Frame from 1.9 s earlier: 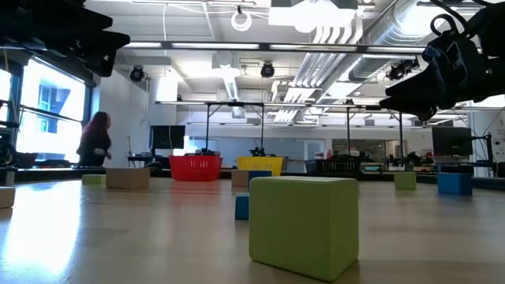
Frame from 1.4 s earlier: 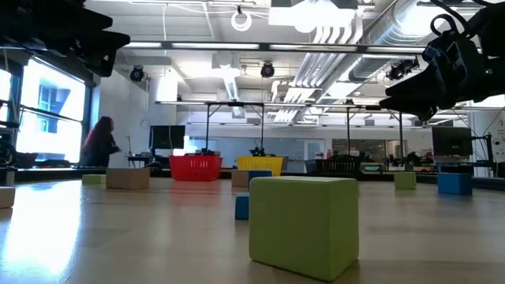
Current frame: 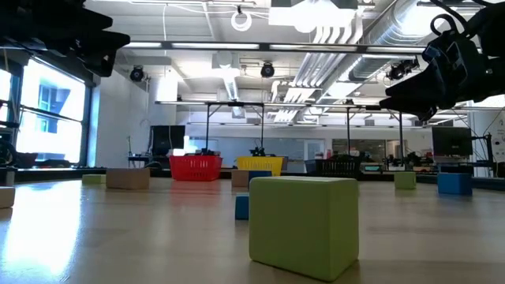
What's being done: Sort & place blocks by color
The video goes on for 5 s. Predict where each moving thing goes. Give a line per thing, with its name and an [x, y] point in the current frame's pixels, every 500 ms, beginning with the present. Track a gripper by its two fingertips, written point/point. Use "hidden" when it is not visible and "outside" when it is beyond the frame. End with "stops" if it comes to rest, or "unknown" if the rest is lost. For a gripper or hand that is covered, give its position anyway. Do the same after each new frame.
robot's left gripper: [130, 40]/[116, 26] [130, 40]/[116, 26] [130, 40]/[116, 26] [130, 40]/[116, 26] [130, 40]/[116, 26] [134, 43]/[122, 29] [144, 57]/[138, 44] [147, 9]/outside [158, 41]/[147, 35] [155, 100]/[137, 100] [150, 146]/[132, 148]

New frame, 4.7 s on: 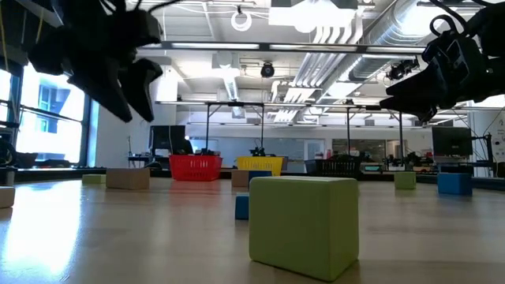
tan wooden block: [128, 178] [128, 178] [128, 178] [148, 165] [183, 142] [208, 110] [199, 114] [194, 117] [197, 131] [200, 149] [200, 153]
robot's left gripper: [153, 122]/[135, 123] [149, 156]/[132, 158] [137, 178]/[119, 181] [129, 185]/[122, 187] [187, 147]/[184, 149] [208, 114]/[211, 116] [194, 124]/[199, 123] [191, 117]/[198, 116] [196, 137]/[202, 136] [196, 158]/[203, 158] [194, 159]/[204, 158]
robot's right gripper: [386, 94]/[380, 105] [386, 94]/[380, 105] [386, 96]/[381, 108] [382, 87]/[379, 103] [380, 48]/[375, 65] [357, 48]/[355, 63] [321, 63]/[322, 76] [287, 85]/[290, 96] [272, 114]/[276, 121] [273, 119]/[276, 124] [274, 125]/[276, 130]

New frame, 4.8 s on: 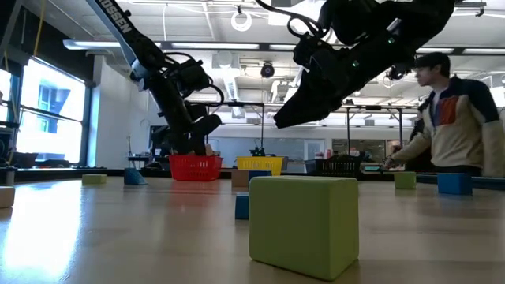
blue block: [260, 179] [260, 179] [260, 179] [260, 179] [260, 176] [267, 153] [302, 116] [325, 133] hidden hidden hidden
robot's left gripper: [195, 158]/[203, 158] [197, 153]/[208, 152] [195, 133]/[205, 130] [191, 95]/[199, 89] [178, 79]/[186, 71] [172, 91]/[179, 85] [176, 90]/[181, 81] [174, 75]/[174, 62] [163, 65]/[158, 48] [137, 88]/[122, 70] [79, 108]/[53, 86]
robot's right gripper: [274, 120]/[276, 125] [270, 142]/[273, 145] [261, 164]/[266, 164] [254, 182]/[260, 180] [254, 187]/[258, 185] [254, 153]/[258, 153] [299, 117]/[305, 116] [322, 139]/[328, 138] [330, 164]/[336, 163] [329, 165]/[337, 164] [323, 154]/[336, 153]

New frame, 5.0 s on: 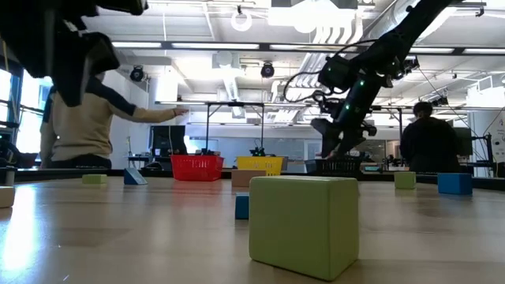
flat green block: hidden hidden hidden hidden [1, 208] [27, 202] [181, 113] [244, 93] [255, 97] [253, 117] [249, 137]
robot's left gripper: [83, 108]/[57, 87] [30, 119]/outside outside outside outside [3, 216]/outside [186, 123]/[187, 120] [244, 97]/[249, 96] [253, 100]/[258, 97] [250, 122]/[254, 119] [247, 139]/[252, 138]
robot's right gripper: [323, 156]/[337, 155] [314, 134]/[327, 136] [311, 132]/[325, 135] [311, 131]/[325, 134] [308, 131]/[321, 135] [310, 111]/[320, 117] [335, 93]/[342, 102] [357, 102]/[364, 112] [371, 111]/[385, 116] [381, 129]/[396, 129] [389, 135]/[405, 135]

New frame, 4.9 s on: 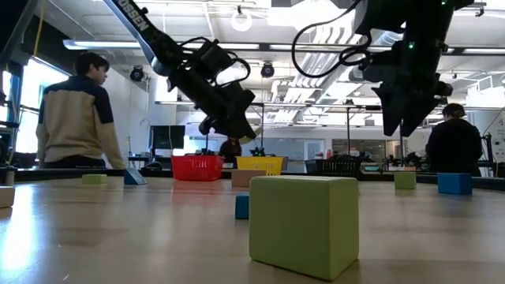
flat green block: [249, 136] [251, 148] hidden hidden hidden hidden hidden hidden hidden hidden hidden
blue block: [454, 184] [454, 184] [454, 184] [454, 184] [454, 184] [448, 180] [440, 175] [396, 153] [342, 126] [333, 130] [331, 161]
robot's left gripper: [247, 138]/[252, 136] [247, 148]/[253, 147] [251, 141]/[260, 138] [254, 131]/[262, 127] [253, 90]/[258, 83] [242, 65]/[246, 55] [236, 82]/[240, 76] [232, 111]/[234, 106] [244, 136]/[244, 138] [250, 138]/[248, 141] [252, 137]/[249, 141]
robot's right gripper: [388, 135]/[404, 136] [411, 135]/[429, 135] [433, 136]/[450, 134] [440, 135]/[457, 132] [453, 165]/[470, 159] [449, 190]/[466, 185] [443, 190]/[450, 189] [377, 153]/[383, 153] [335, 131]/[340, 131] [325, 137]/[331, 137] [324, 165]/[331, 166]

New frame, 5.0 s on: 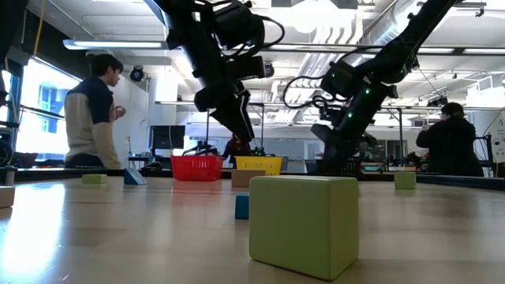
tan wooden block: [249, 178] [249, 178] [249, 178] [245, 170] [240, 155] [234, 140] [215, 134] [204, 138] [203, 150] [202, 154] hidden
robot's left gripper: [252, 137]/[249, 141] [252, 138]/[248, 141] [246, 162]/[243, 165] [248, 177]/[245, 182] [245, 182]/[244, 182] [235, 149]/[235, 149] [204, 123]/[205, 124] [200, 141]/[202, 141] [199, 150]/[201, 151] [196, 150]/[201, 151] [204, 136]/[210, 135]
robot's right gripper: [324, 165]/[331, 166] [315, 153]/[327, 154] [310, 127]/[322, 131] [312, 129]/[323, 133] [321, 124]/[331, 129] [351, 133]/[361, 138] [373, 142]/[385, 144] [373, 142]/[385, 144] [373, 142]/[385, 144] [378, 144]/[390, 145] [397, 153]/[410, 153]

